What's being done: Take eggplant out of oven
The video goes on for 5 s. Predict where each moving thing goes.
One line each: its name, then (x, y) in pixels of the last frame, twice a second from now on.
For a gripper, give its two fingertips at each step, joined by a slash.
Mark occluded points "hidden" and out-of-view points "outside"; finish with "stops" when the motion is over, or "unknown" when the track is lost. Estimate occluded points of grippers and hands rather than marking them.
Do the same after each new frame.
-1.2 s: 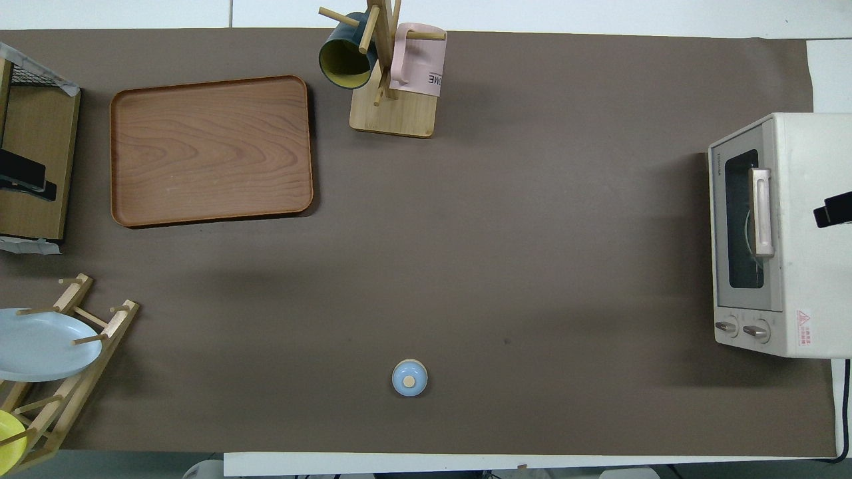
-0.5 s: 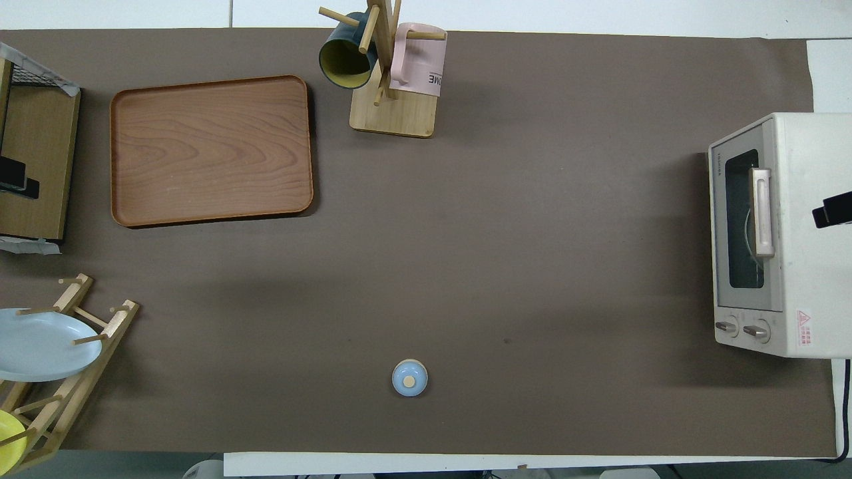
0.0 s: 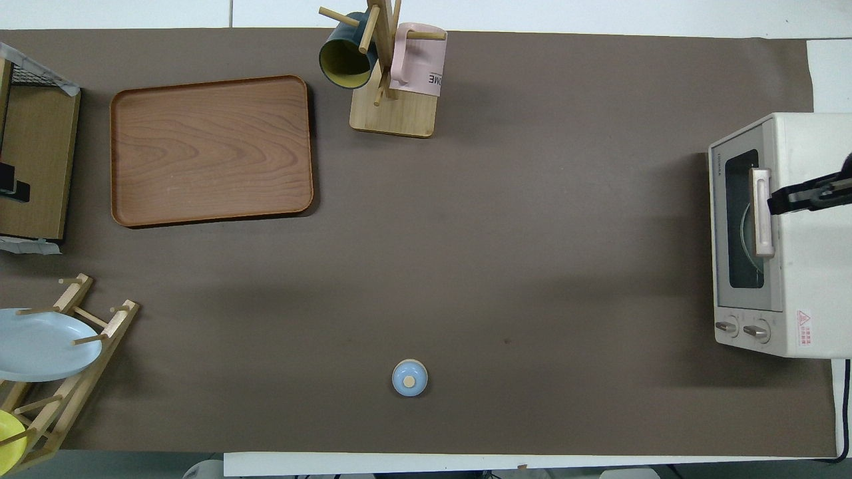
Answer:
toaster oven door: (745, 218) (745, 218) (744, 218) (724, 219) (688, 222) (673, 225) stops
pale green plate: (750, 234) (750, 234) (750, 234) (750, 234) (750, 234) (750, 234) hidden hidden hidden hidden (486, 231)
dark purple eggplant: hidden hidden hidden hidden hidden (763, 238) hidden hidden hidden hidden (438, 238)
robot's left gripper: (27, 193)/outside (26, 194)/outside (25, 194)/outside (25, 195)/outside (25, 195)/outside (25, 195)/outside (25, 195)/outside (25, 195)/outside (26, 195)/outside (20, 197)/outside (15, 214)/outside
robot's right gripper: (804, 201)/(774, 207) (767, 209)/(766, 210) (767, 216)/(766, 216) (728, 216)/(728, 216) (643, 214)/(643, 215) (618, 207)/(610, 209) (688, 213)/(655, 216) (704, 227)/(675, 229) (690, 230)/(688, 230) (609, 221)/(607, 222) (425, 231)/(424, 231)

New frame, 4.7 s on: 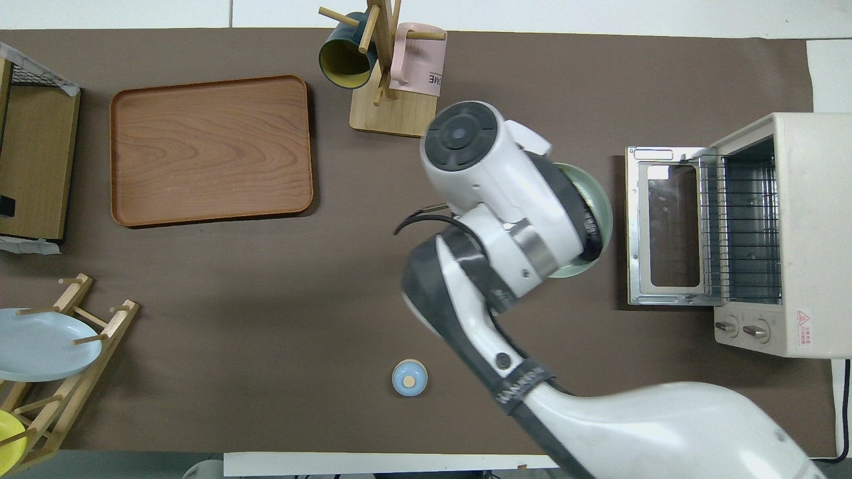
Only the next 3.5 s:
toaster oven door: (671, 226) (671, 226) (671, 226) (671, 226) (671, 226) (671, 226) (687, 222) (728, 219)
pale green plate: (556, 221) (418, 241) stops
dark purple eggplant: hidden (438, 238) (429, 242) (429, 242) (429, 242) (417, 241) (302, 205) (222, 176)
robot's left gripper: (13, 208)/outside (32, 220)/outside (89, 224)/(26, 232) (309, 210)/(261, 230) (425, 220)/(384, 242) (430, 228)/(408, 239) (303, 186)/(288, 190) (230, 163)/(213, 165)
robot's right gripper: (504, 227)/(503, 227) (378, 239)/(377, 239) (409, 195)/(377, 193) (552, 203)/(549, 203) (614, 224)/(612, 224) (622, 223)/(620, 224) (658, 210)/(656, 211) (754, 209)/(723, 220)

